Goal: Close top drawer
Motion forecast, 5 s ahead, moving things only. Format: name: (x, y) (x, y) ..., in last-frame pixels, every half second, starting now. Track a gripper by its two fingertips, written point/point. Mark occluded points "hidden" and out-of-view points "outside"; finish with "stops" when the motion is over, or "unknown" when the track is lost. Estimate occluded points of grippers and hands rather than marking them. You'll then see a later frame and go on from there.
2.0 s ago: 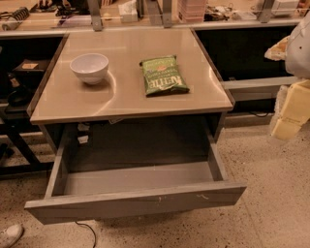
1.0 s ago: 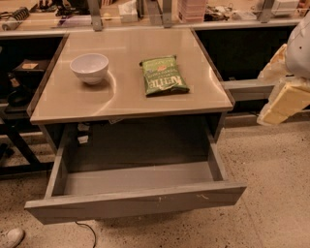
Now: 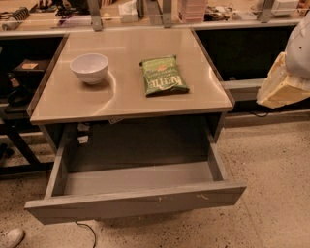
robot gripper with yellow fingers: (258, 96)/(259, 102) (279, 109)/(280, 115) (299, 135)/(301, 143) (294, 163)/(296, 171) (287, 177)/(289, 185) (268, 204)/(271, 211) (250, 232)/(252, 238) (238, 233)/(239, 240) (221, 228)/(222, 233) (212, 219)/(213, 224) (204, 211)/(205, 216)

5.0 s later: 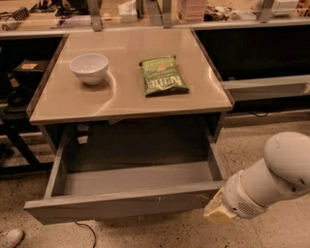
grey top drawer: (137, 167) (137, 167) (137, 167) (137, 167) (137, 167) (136, 159) (136, 151) stops
robot gripper with yellow fingers: (204, 211)/(205, 216) (198, 207)/(200, 211) (196, 205)/(197, 209) (195, 204)/(196, 208) (195, 203)/(196, 207) (200, 189)/(197, 222) (206, 175)/(198, 237) (201, 185)/(195, 228) (196, 200)/(194, 211) (193, 197)/(193, 203) (188, 189)/(188, 193)

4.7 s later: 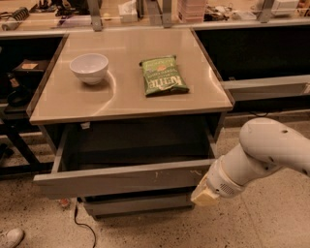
grey top drawer: (136, 151) (136, 151) (136, 151) (136, 150) (136, 150) (135, 141) (135, 138) stops
robot gripper with yellow fingers: (192, 196)/(192, 200) (186, 186)/(186, 189) (182, 179)/(183, 183) (182, 179)/(183, 183) (182, 178)/(183, 183) (189, 160)/(184, 200) (190, 157)/(183, 204) (187, 164)/(182, 198) (183, 176)/(182, 185) (181, 176)/(182, 179) (180, 168)/(181, 172)

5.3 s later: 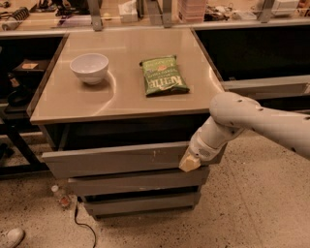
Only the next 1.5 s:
robot gripper with yellow fingers: (180, 164)/(181, 168) (181, 162)/(180, 172) (182, 161)/(180, 176) (182, 159)/(179, 178)

